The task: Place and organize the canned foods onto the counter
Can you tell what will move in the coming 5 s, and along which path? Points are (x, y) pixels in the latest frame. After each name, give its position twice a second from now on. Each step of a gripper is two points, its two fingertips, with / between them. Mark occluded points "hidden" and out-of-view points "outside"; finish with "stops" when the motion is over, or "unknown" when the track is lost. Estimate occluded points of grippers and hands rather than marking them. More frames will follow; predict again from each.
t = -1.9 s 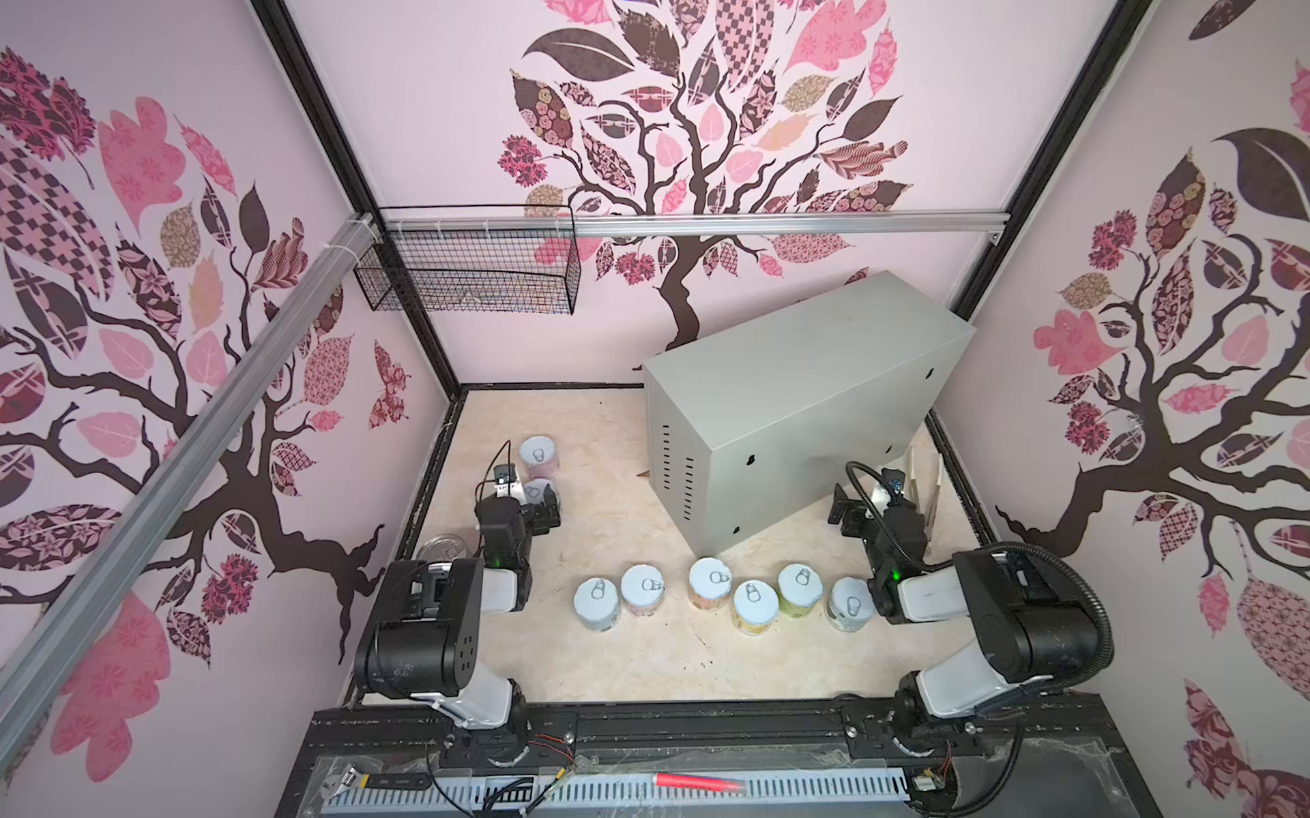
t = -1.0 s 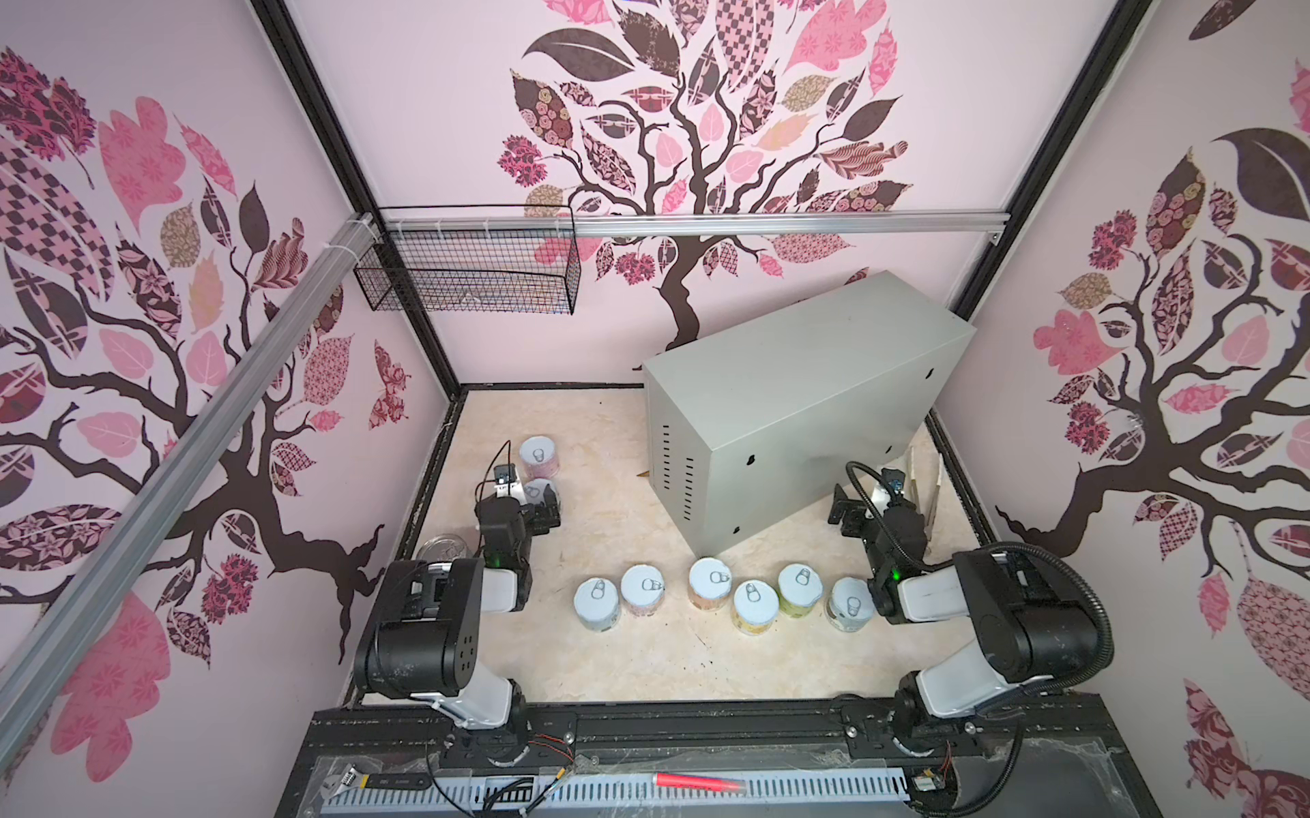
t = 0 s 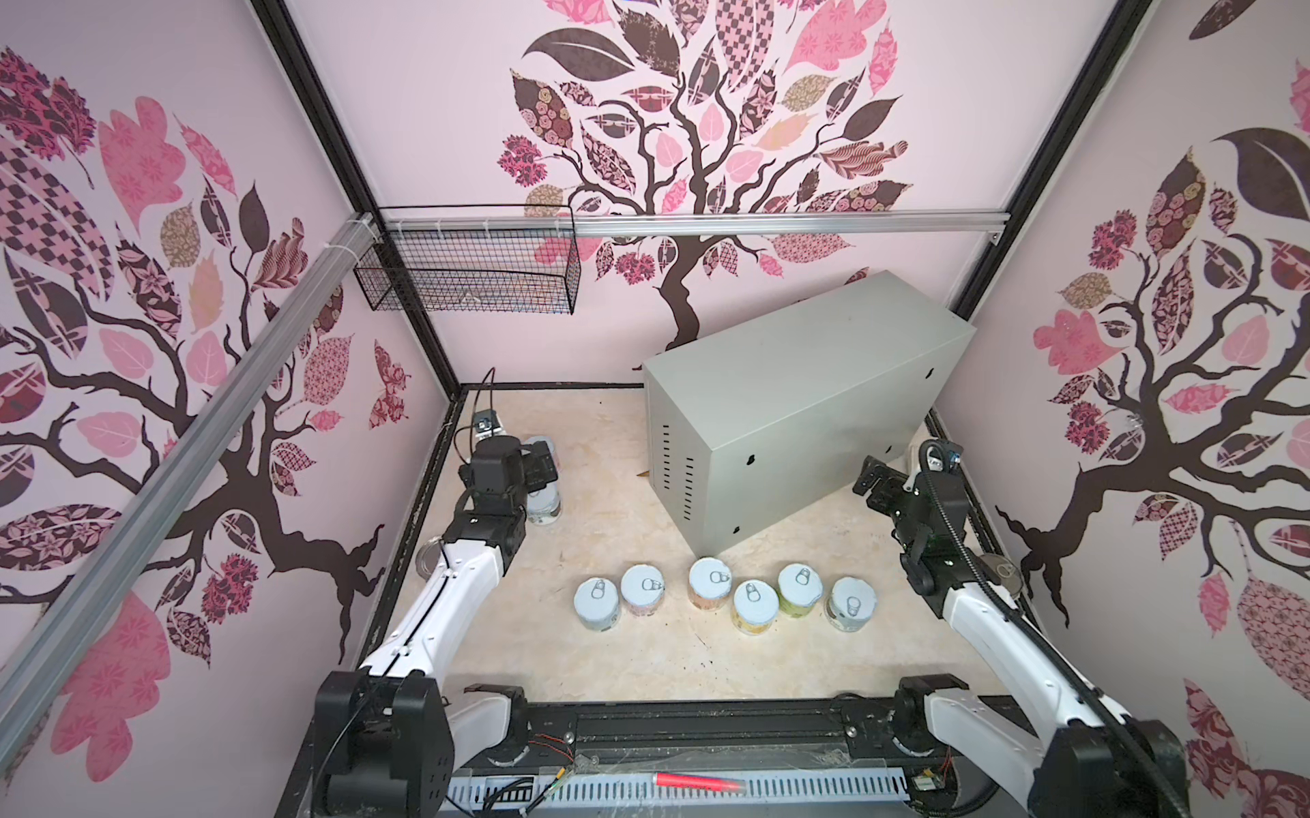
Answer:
green-labelled can: (798, 591) (798, 591) (798, 591) (798, 591) hidden hidden hidden hidden hidden (806, 566) (821, 530)
robot's left gripper: (486, 459)/(538, 445) (525, 484)/(580, 472) (560, 528)/(616, 523) (566, 547)/(621, 542) (570, 548)/(623, 542) (570, 547)/(623, 541) (570, 547)/(623, 542) (568, 547)/(621, 542) (571, 549)/(624, 544) (586, 550)/(638, 548) (582, 543)/(638, 542)
robot's right gripper: (868, 459)/(917, 480) (829, 490)/(876, 503) (777, 558)/(826, 555) (775, 575)/(825, 573) (773, 582)/(821, 581) (777, 582)/(818, 580) (774, 581)/(816, 581) (776, 594)/(821, 592) (782, 595)/(821, 593) (782, 572)/(822, 568) (794, 539)/(838, 533)

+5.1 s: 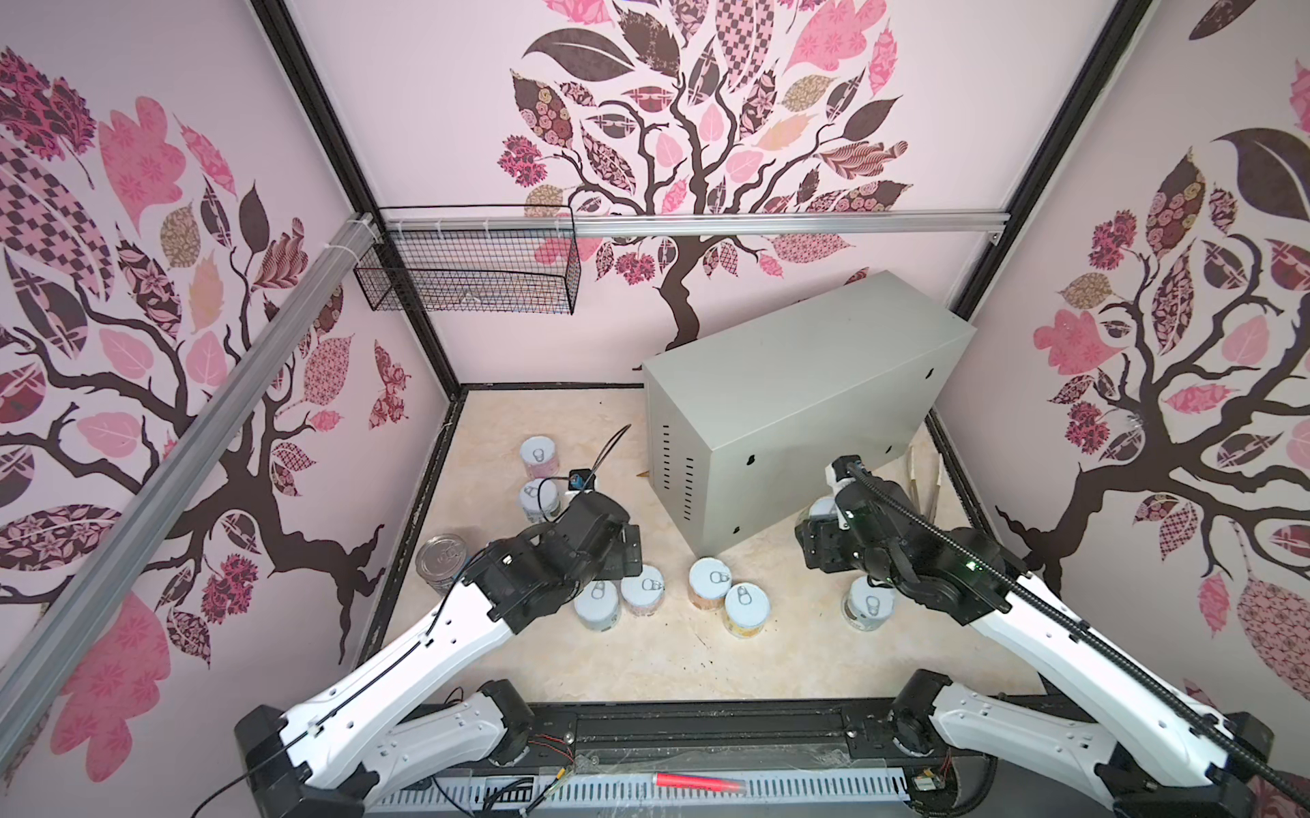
green-labelled can: (825, 521) (851, 474) (862, 393) (864, 356) (855, 348) (851, 341) (849, 339) (847, 337) (844, 333) (842, 321) (860, 308)
robot's left gripper: (578, 541)/(636, 540) (554, 527)/(617, 532) (577, 505)/(638, 518) (586, 490)/(645, 502) (593, 489)/(650, 502) (597, 494)/(653, 506) (590, 500)/(646, 511) (585, 509)/(641, 519) stops
robot's right gripper: (798, 531)/(842, 525) (822, 489)/(872, 482) (831, 404)/(886, 401) (833, 363)/(882, 368) (833, 344)/(879, 350) (826, 336)/(875, 341) (818, 340)/(870, 344) (821, 350)/(873, 354) (824, 339)/(870, 343) (825, 326)/(866, 329) (849, 311)/(890, 317)

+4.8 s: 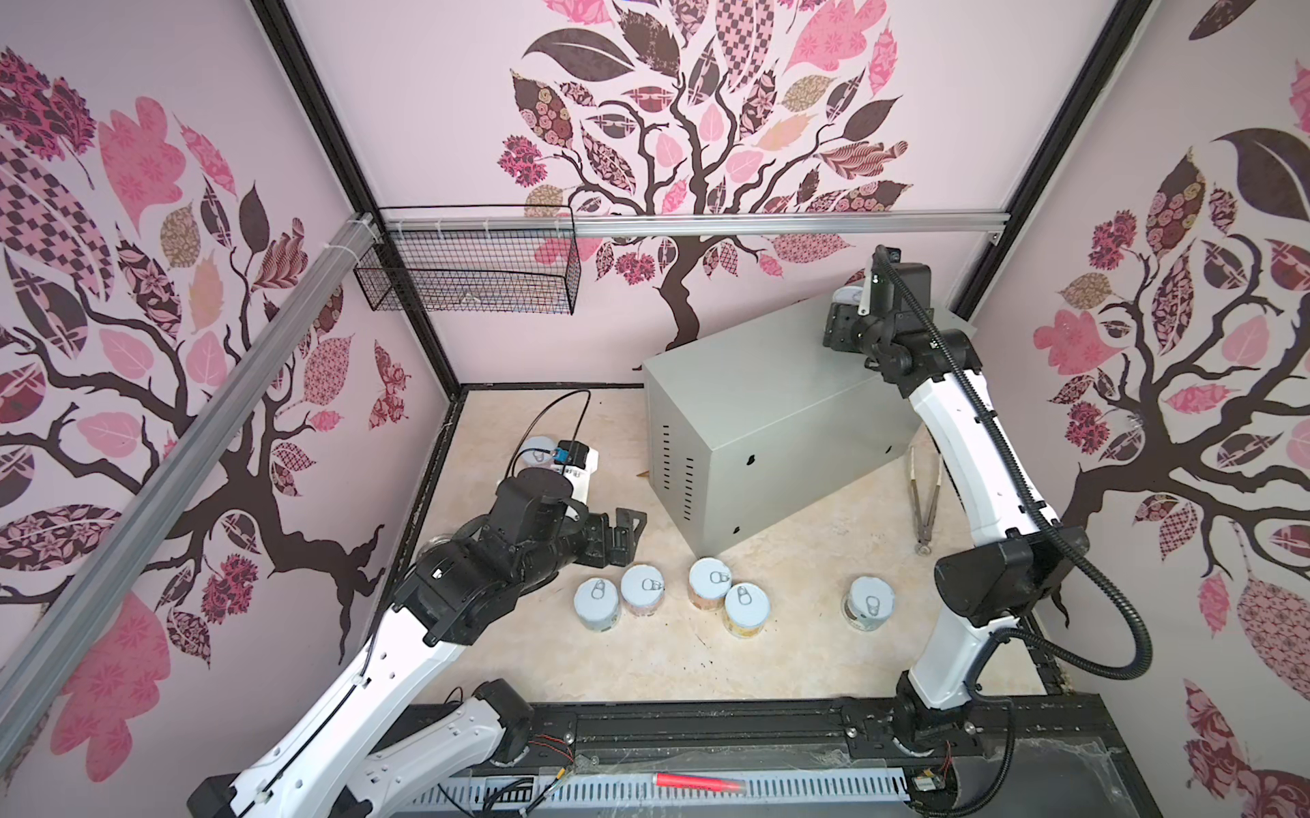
green-labelled can: (847, 313) (878, 301) (872, 297) stops
robot's left gripper: (589, 509)/(645, 519) (593, 514)/(648, 524) (593, 514)/(648, 523) (593, 514)/(647, 523) (588, 517)/(643, 526) (580, 528)/(635, 537) (576, 532)/(633, 543) (584, 533)/(640, 548) (590, 548)/(646, 551) (586, 562)/(641, 560) (571, 569)/(628, 566)
robot's right gripper: (833, 317)/(874, 321) (859, 303)/(900, 310) (850, 294)/(889, 301) (840, 300)/(890, 307) (847, 295)/(903, 303) (874, 325)/(935, 338) (889, 396)/(956, 406) (853, 509)/(907, 517) (801, 572)/(841, 576) (761, 606)/(803, 600) (742, 620)/(790, 609)

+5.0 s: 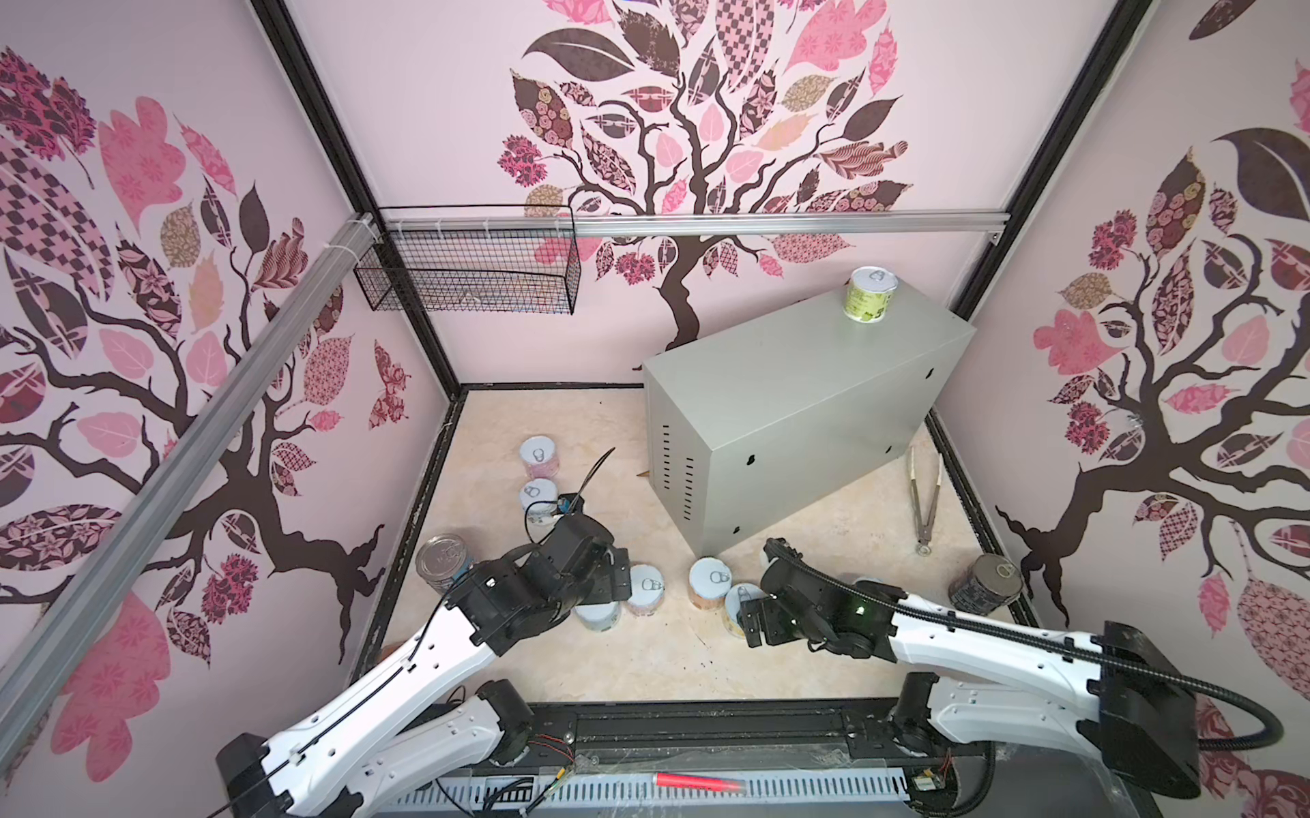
yellow-labelled can: (745, 609) hidden hidden hidden hidden hidden hidden hidden (820, 543) (842, 486) (851, 399)
robot's left gripper: (571, 569)/(628, 566) (582, 575)/(637, 578) (580, 572)/(635, 576) (571, 569)/(627, 570) (569, 567)/(625, 568) (567, 567)/(624, 567) (567, 568)/(624, 569) (561, 564)/(619, 567) (550, 546)/(610, 551) (559, 520)/(620, 527) (573, 506)/(632, 512)
robot's right gripper: (739, 620)/(787, 608) (712, 618)/(763, 604) (720, 624)/(769, 610) (719, 626)/(762, 613) (718, 621)/(759, 609) (721, 617)/(759, 605) (737, 605)/(777, 594) (759, 588)/(802, 578) (793, 555)/(839, 547) (810, 496)/(862, 487) (817, 411)/(876, 402)

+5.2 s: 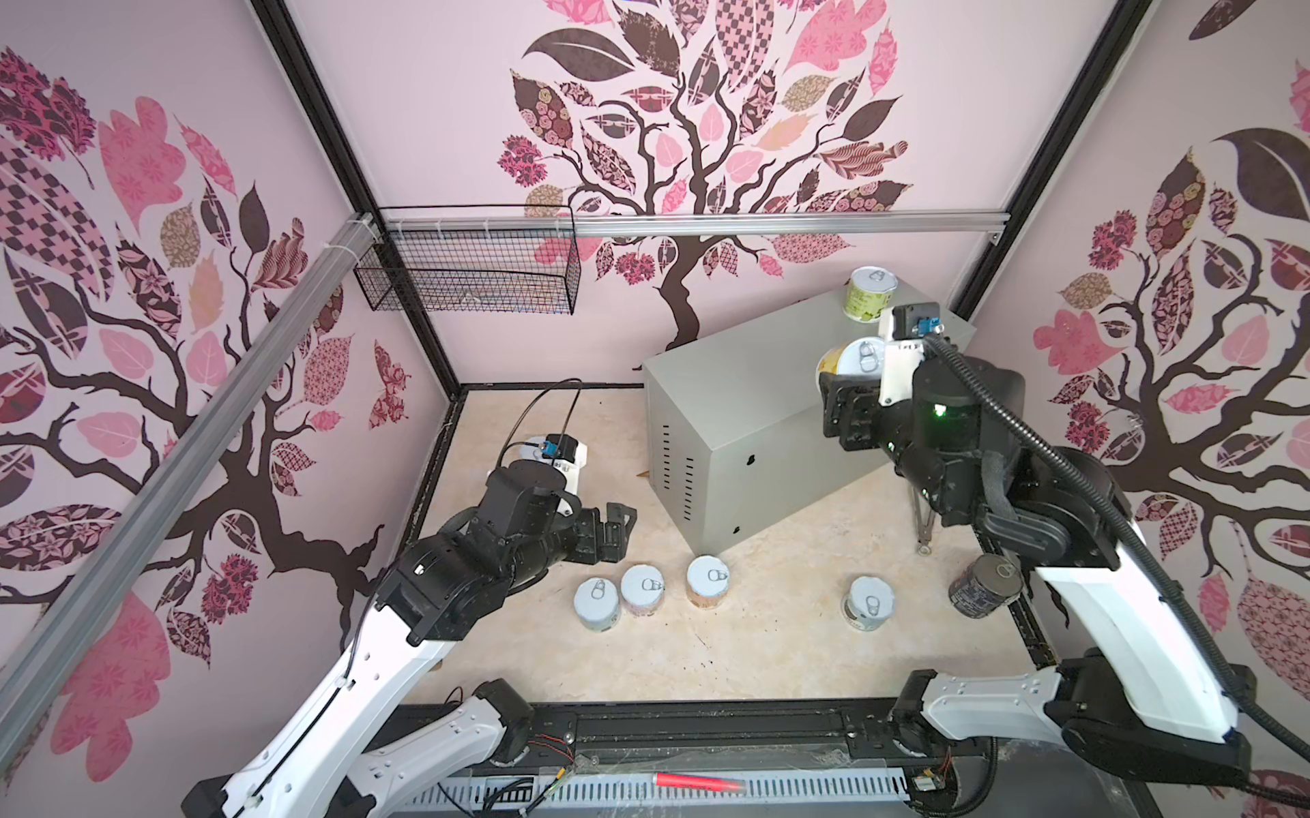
yellow-labelled can: (854, 368) (865, 344) (879, 328) (897, 327) (904, 323) stops
robot's left gripper: (576, 508)/(634, 515) (583, 521)/(639, 529) (585, 529)/(640, 537) (590, 537)/(644, 546) (595, 540)/(648, 550) (595, 540)/(649, 551) (596, 541)/(650, 551) (591, 539)/(645, 547) (579, 535)/(634, 542) (556, 523)/(615, 528) (531, 533)/(593, 532)
robot's right gripper: (823, 376)/(884, 370) (838, 327)/(889, 331) (860, 322)/(908, 330) (877, 321)/(924, 331) (890, 314)/(935, 325) (885, 312)/(932, 323) (875, 313)/(931, 325) (874, 307)/(932, 318) (909, 273)/(974, 288) (913, 296)/(980, 310) (891, 382)/(950, 389)

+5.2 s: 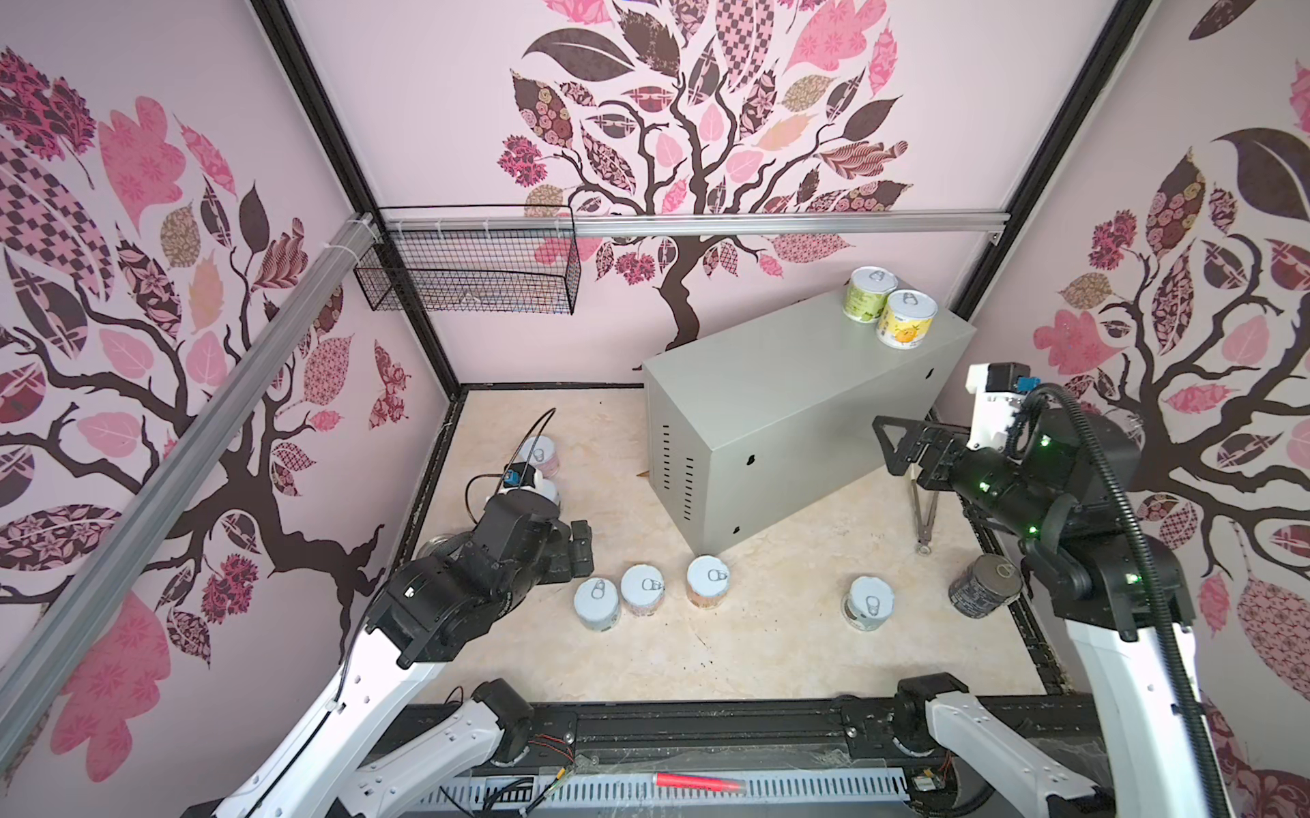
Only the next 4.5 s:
robot's left gripper: (527, 537)/(589, 533) (526, 561)/(585, 548) (520, 554)/(570, 530) (525, 536)/(571, 513) (521, 522)/(563, 499) (521, 506)/(560, 485) (521, 505)/(562, 485) (525, 505)/(559, 489) (529, 505)/(561, 490) (533, 491)/(566, 474)
robot's right gripper: (875, 420)/(927, 426) (830, 512)/(869, 519) (807, 549)/(837, 559) (795, 565)/(819, 578) (782, 574)/(807, 584) stops

